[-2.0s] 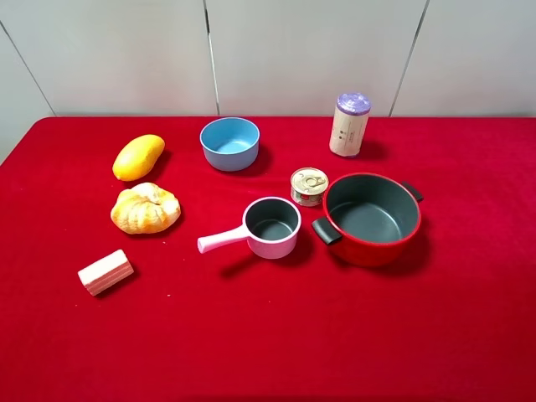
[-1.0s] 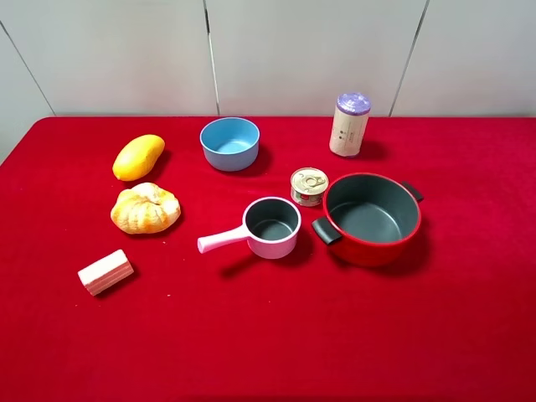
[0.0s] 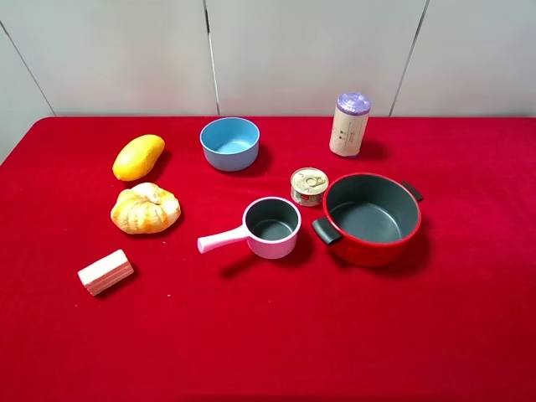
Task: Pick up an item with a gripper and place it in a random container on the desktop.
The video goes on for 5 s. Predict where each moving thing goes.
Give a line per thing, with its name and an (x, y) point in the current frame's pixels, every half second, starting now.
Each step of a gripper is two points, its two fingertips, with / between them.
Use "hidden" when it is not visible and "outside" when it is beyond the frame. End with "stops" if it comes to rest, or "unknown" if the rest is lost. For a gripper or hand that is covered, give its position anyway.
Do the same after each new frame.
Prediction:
black robot gripper: outside outside outside outside outside outside (89, 246)/(47, 199) (104, 270)/(69, 223) (119, 283)/(87, 237) (123, 294)/(90, 247) (127, 303)/(94, 257)

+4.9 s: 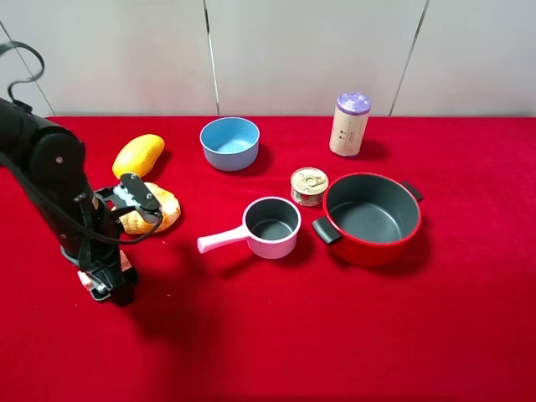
pink and white layered block: (106, 272) (106, 272) (106, 274) (109, 278) (106, 280) (103, 278) (105, 246) (137, 192) (195, 163) (259, 155) (315, 154)
black robot gripper: (126, 302)/(94, 256) (128, 309)/(95, 261) (126, 303)/(99, 265) (124, 296)/(105, 271) (121, 297)/(103, 273) (119, 293)/(101, 270) (120, 257)/(105, 236) (149, 201)/(136, 183) (207, 173)/(195, 156) (269, 167)/(259, 148) (323, 167)/(316, 148)

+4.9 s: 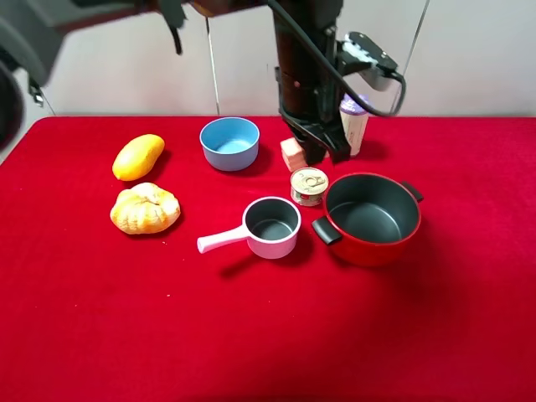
pink and white layered block: (308, 149) (336, 171) (364, 193) (368, 197) (373, 200) (376, 221) (377, 229) stops
black robot gripper: (317, 162)/(308, 142) (345, 185)/(339, 164) (374, 208)/(369, 186) (377, 211)/(372, 189) (379, 215)/(374, 193) (380, 229)/(373, 187) (379, 237)/(372, 182) (360, 236)/(355, 177) (336, 235)/(333, 172) (310, 229)/(309, 161) (294, 225)/(292, 143)

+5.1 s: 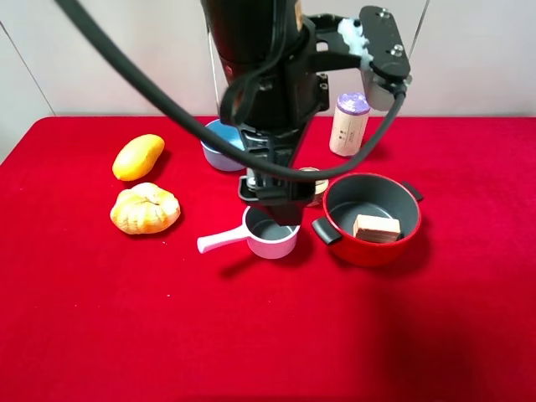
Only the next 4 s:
black robot gripper: (290, 224)/(288, 138) (229, 245)/(225, 147) (183, 250)/(167, 154) (110, 291)/(80, 209) (59, 310)/(17, 240) outside outside outside outside

